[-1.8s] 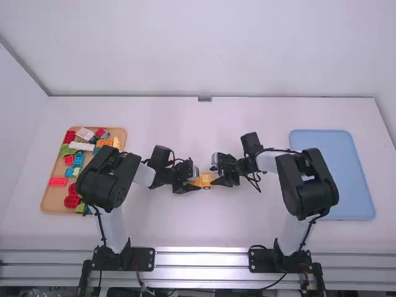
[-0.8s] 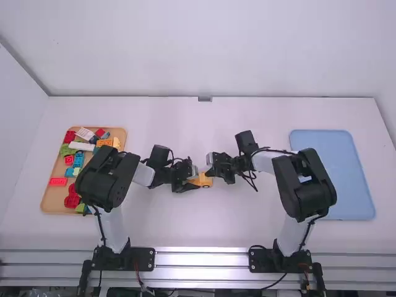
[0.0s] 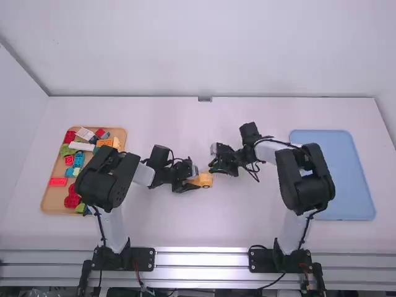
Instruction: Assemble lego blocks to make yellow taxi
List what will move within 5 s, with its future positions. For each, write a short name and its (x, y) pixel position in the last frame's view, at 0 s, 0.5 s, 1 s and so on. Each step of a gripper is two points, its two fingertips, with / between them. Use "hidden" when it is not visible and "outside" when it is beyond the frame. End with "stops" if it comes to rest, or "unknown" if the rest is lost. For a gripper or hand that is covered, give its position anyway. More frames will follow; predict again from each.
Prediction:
robot's left gripper: (198, 174)/(199, 187) (197, 169)/(199, 192) (158, 147)/(170, 170) (103, 145)/(131, 144) (69, 161)/(96, 145) (62, 150)/(87, 133) (100, 135)/(116, 132) (111, 143)/(120, 142) (113, 146)/(121, 146) (116, 147)/(121, 147) (112, 142)/(117, 141)
robot's right gripper: (209, 170)/(209, 165) (209, 161)/(211, 138) (199, 154)/(203, 130) (187, 150)/(191, 126) (176, 146)/(180, 121) (182, 140)/(188, 116) (186, 140)/(194, 117) (193, 139)/(201, 117) stops

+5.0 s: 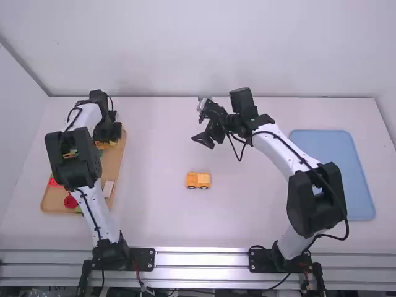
small yellow lego block: (113, 140) hidden hidden hidden hidden (202, 144) (209, 144) (205, 148) (189, 159) (175, 172) (170, 180)
robot's left gripper: (112, 142)/(117, 141) (162, 125)/(167, 127) (188, 140)/(192, 143) (194, 139)/(199, 142) (199, 138)/(203, 141) (193, 135)/(209, 146) (181, 138)/(194, 152) (155, 134)/(175, 143) (100, 145)/(131, 142) (93, 166)/(123, 159) (93, 167)/(123, 160)
robot's right gripper: (192, 138)/(201, 116) (195, 131)/(205, 114) (195, 140)/(198, 125) (195, 139)/(197, 134) (194, 137)/(197, 131) (194, 137)/(195, 133) (202, 138)/(204, 135) (200, 147)/(203, 142) (177, 152)/(179, 146) (166, 176)/(167, 171) (163, 181)/(163, 175)

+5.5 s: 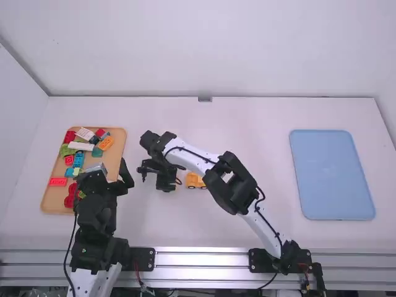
small yellow lego block: (172, 180) (172, 180) (172, 180) (172, 180) (172, 180) hidden (172, 180) (173, 180) hidden (167, 180) (160, 178)
robot's left gripper: (93, 167)/(123, 160) (94, 167)/(123, 160) (108, 162)/(137, 160) (144, 151)/(165, 166) (169, 170)/(174, 189) (172, 174)/(174, 184) (171, 172)/(176, 175) (169, 181)/(172, 176) (172, 182)/(172, 176) (160, 176)/(165, 172) (163, 172)/(165, 178)
robot's right gripper: (166, 189)/(167, 168) (161, 161)/(166, 140) (184, 141)/(197, 122) (217, 157)/(228, 132) (224, 160)/(234, 134) (224, 160)/(234, 134) (224, 156)/(234, 130) (222, 157)/(232, 131) (223, 157)/(233, 131) stops

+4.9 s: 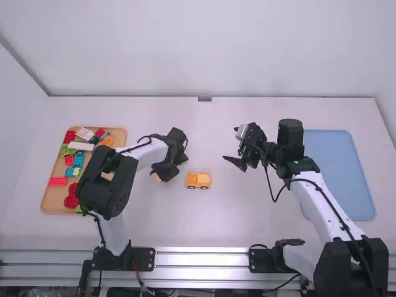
small yellow lego block: (160, 178) hidden hidden (174, 176) (174, 176) (174, 176) (175, 176) (176, 175) (177, 173) (184, 176) (188, 178)
robot's left gripper: (162, 173)/(166, 177) (173, 174)/(171, 180) (178, 171)/(175, 186) (172, 149)/(169, 174) (173, 162)/(171, 187) (178, 166)/(176, 188) (177, 169)/(175, 186) (176, 174)/(176, 180) (177, 167)/(177, 174) (185, 173)/(185, 181) (188, 175)/(188, 182)
robot's right gripper: (223, 156)/(234, 130) (224, 155)/(234, 129) (224, 155)/(234, 129) (224, 155)/(234, 129) (223, 157)/(234, 131) (216, 164)/(223, 136) (211, 166)/(218, 138) (215, 163)/(223, 136) (212, 165)/(218, 138) (206, 190)/(205, 166) (198, 193)/(200, 170)

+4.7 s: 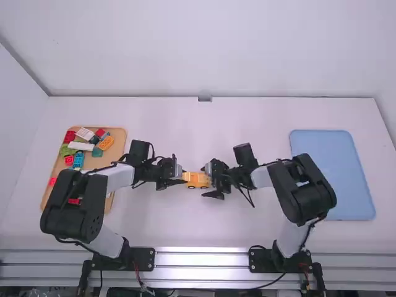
small yellow lego block: (187, 177) (189, 178) (191, 179) stops
robot's left gripper: (187, 174)/(187, 181) (190, 177)/(190, 184) (193, 175)/(193, 182) (193, 176)/(192, 183) (195, 180)/(194, 186) (193, 179)/(193, 185) (194, 179)/(194, 186) (194, 178)/(194, 189) (193, 176)/(193, 185) (190, 184)/(190, 184) (191, 183)/(191, 183)
robot's right gripper: (201, 193)/(200, 169) (198, 190)/(200, 168) (197, 189)/(198, 171) (198, 188)/(198, 175) stops

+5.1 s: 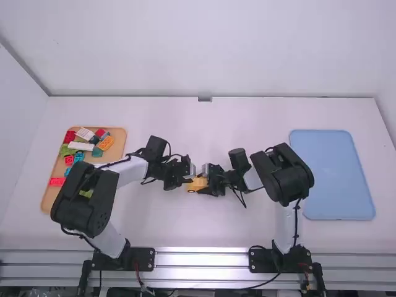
yellow lego car: (197, 184) (197, 184) (200, 179) (205, 174) stops
small yellow lego block: (192, 182) (191, 183) (194, 176) (198, 171) stops
robot's left gripper: (192, 182)/(192, 182) (195, 183)/(195, 183) (185, 150)/(187, 167) (149, 132)/(163, 153) (144, 131)/(161, 150) (134, 136)/(156, 145) (92, 145)/(121, 136) (74, 144)/(102, 129) (78, 125)/(103, 116) (94, 138)/(113, 132) (97, 137)/(112, 138)
robot's right gripper: (197, 190)/(197, 177) (197, 190)/(197, 177) (200, 185)/(201, 173) (203, 180)/(204, 165) (214, 176)/(217, 153) (205, 154)/(213, 128) (182, 150)/(189, 122) (186, 147)/(193, 121) (194, 144)/(202, 119) (197, 144)/(206, 120) (199, 146)/(208, 122)

